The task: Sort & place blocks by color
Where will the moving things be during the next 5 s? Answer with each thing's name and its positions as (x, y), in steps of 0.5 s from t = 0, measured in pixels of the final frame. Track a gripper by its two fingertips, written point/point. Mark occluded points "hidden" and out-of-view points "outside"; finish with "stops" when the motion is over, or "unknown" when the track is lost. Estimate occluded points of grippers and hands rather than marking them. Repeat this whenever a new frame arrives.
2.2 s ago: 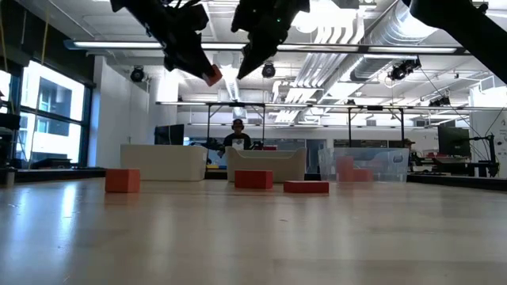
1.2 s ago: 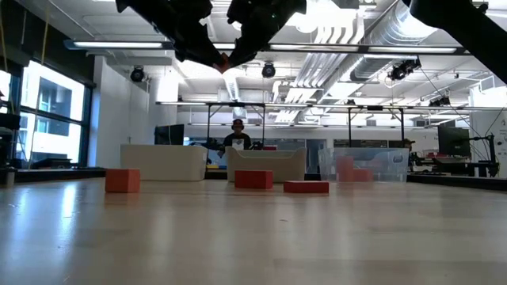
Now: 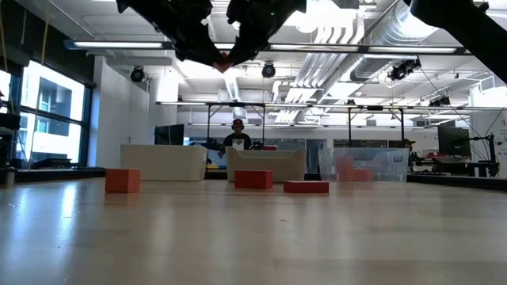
small orange block: (223, 64) (238, 78) (268, 93) (301, 112) (333, 134) (343, 139) (364, 150) (368, 163) (372, 171) stops
robot's left gripper: (222, 65)/(225, 62) (220, 66)/(224, 64) (216, 69)/(221, 68) (216, 70)/(220, 69) (216, 70)/(220, 69) (216, 70)/(220, 69) (215, 70)/(220, 69) (217, 67)/(222, 66) (217, 67)/(222, 66) (212, 74)/(218, 71) (196, 90)/(203, 85)
robot's right gripper: (227, 63)/(226, 66) (238, 76)/(239, 79) (264, 93)/(267, 93) (307, 110)/(311, 109) (332, 134)/(335, 131) (344, 138)/(348, 135) (362, 148)/(366, 146) (365, 162)/(369, 159) (364, 163)/(370, 159) (356, 151)/(363, 147) (332, 120)/(339, 118)

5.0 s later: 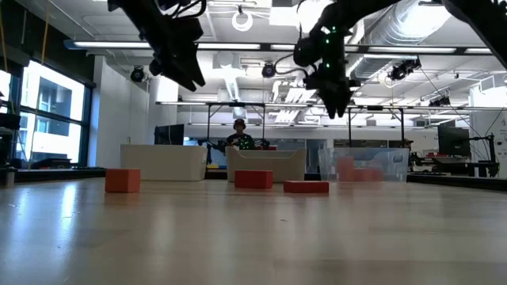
red rectangular block: (253, 180) (253, 180) (253, 180) (253, 180) (253, 180) (253, 180) (253, 180) (253, 180) (253, 180) (244, 165) (233, 141)
robot's left gripper: (196, 90)/(203, 85) (183, 96)/(187, 92) (164, 99)/(162, 96) (148, 94)/(142, 88) (133, 85)/(121, 75) (131, 84)/(119, 74) (131, 84)/(120, 73) (131, 84)/(120, 73) (131, 84)/(120, 73) (137, 87)/(129, 77) (151, 96)/(148, 90)
robot's right gripper: (332, 120)/(339, 118) (313, 104)/(322, 107) (296, 91)/(307, 96) (280, 79)/(291, 86) (261, 94)/(273, 100) (256, 128)/(269, 131) (257, 157)/(269, 157) (251, 165)/(263, 164) (261, 185)/(271, 182) (263, 182)/(268, 181) (243, 145)/(247, 145)

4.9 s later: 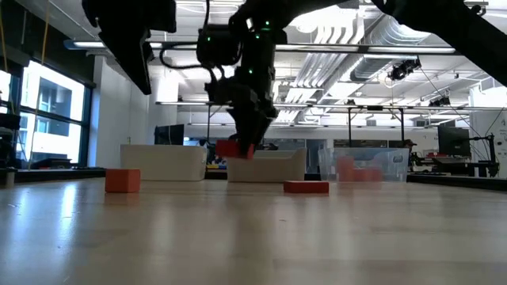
red rectangular block: (234, 150) (232, 123) (233, 111) (229, 109) (216, 102) (210, 91) (202, 83) (200, 82) (201, 82) (202, 82) (196, 88)
robot's left gripper: (149, 94)/(145, 88) (157, 101)/(160, 97) (177, 100)/(186, 92) (180, 102)/(194, 93) (187, 97)/(200, 85) (190, 93)/(202, 80) (194, 91)/(205, 77) (197, 88)/(205, 78) (200, 85)/(206, 77) stops
robot's right gripper: (245, 154)/(249, 154) (233, 114)/(236, 116) (242, 116)/(244, 117) (237, 115)/(237, 115) (224, 109)/(224, 108) (215, 98)/(216, 97) (208, 90)/(209, 89) (207, 89)/(209, 88) (209, 90)/(211, 89) (211, 91)/(213, 89) (212, 93)/(216, 90)

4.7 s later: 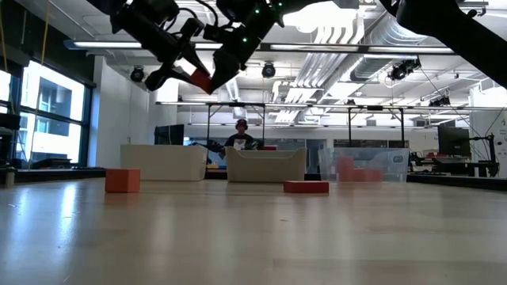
red rectangular block: (202, 82) (192, 92) (183, 104) (174, 123) (168, 145) hidden hidden hidden hidden hidden hidden
robot's left gripper: (202, 83)/(207, 76) (199, 87)/(204, 81) (179, 101)/(185, 98) (170, 120)/(175, 119) (167, 144)/(173, 144) (168, 155)/(173, 155) (165, 154)/(173, 155) (166, 146)/(175, 146) (163, 118)/(172, 115) (159, 83)/(168, 73) (136, 78)/(140, 66)
robot's right gripper: (211, 92)/(213, 90) (216, 95)/(220, 91) (223, 98)/(231, 95) (220, 99)/(231, 100) (216, 96)/(229, 98) (223, 96)/(237, 100) (221, 93)/(236, 98) (220, 93)/(236, 98) (209, 86)/(223, 94) (200, 81)/(210, 89) (229, 90)/(235, 98)

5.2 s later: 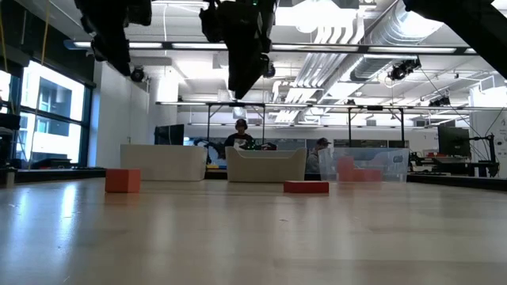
orange cube block: (123, 180) (123, 180) (123, 180) (123, 180) (123, 180) (123, 180) (132, 170) (146, 142) (154, 110) (157, 89) (164, 67)
robot's left gripper: (129, 75)/(128, 64) (118, 94)/(109, 85) (129, 111)/(115, 103) (133, 150)/(118, 148) (128, 170)/(112, 171) (127, 184)/(114, 187) (129, 182)/(119, 184) (148, 149)/(141, 149) (158, 115)/(153, 115) (160, 94)/(156, 94) (167, 74)/(164, 73)
robot's right gripper: (232, 91)/(238, 98) (237, 91)/(242, 99) (259, 97)/(262, 103) (265, 99)/(267, 105) (264, 99)/(266, 105) (262, 99)/(265, 104) (261, 98)/(265, 104) (256, 97)/(262, 103) (213, 87)/(222, 95) (177, 67)/(185, 75) (166, 57)/(174, 63)

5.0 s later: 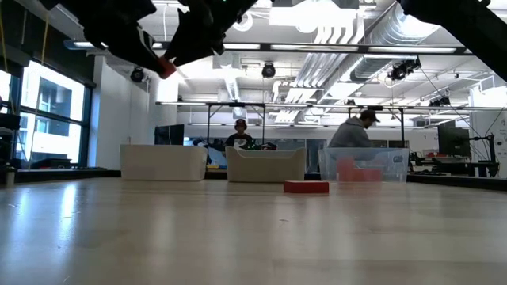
orange cube block: (164, 67) (170, 61) (169, 62) (169, 62) (184, 74) (224, 97) (264, 108) (291, 111) (325, 113) (356, 123) (362, 139)
robot's left gripper: (167, 74)/(164, 73) (174, 66)/(171, 65) (173, 67)/(170, 66) (173, 67)/(169, 66) (174, 67)/(169, 66) (174, 69)/(170, 68) (174, 69)/(170, 68) (174, 68)/(170, 68) (174, 69)/(170, 69) (173, 70)/(172, 69) (173, 67)/(176, 66)
robot's right gripper: (166, 57)/(174, 63) (167, 58)/(175, 64) (168, 59)/(175, 64) (167, 57)/(171, 61) (179, 69)/(184, 73) (225, 96)/(229, 98) (267, 106)/(270, 105) (273, 106)/(276, 105) (323, 111)/(325, 108) (353, 123)/(358, 120) (357, 140)/(363, 138)

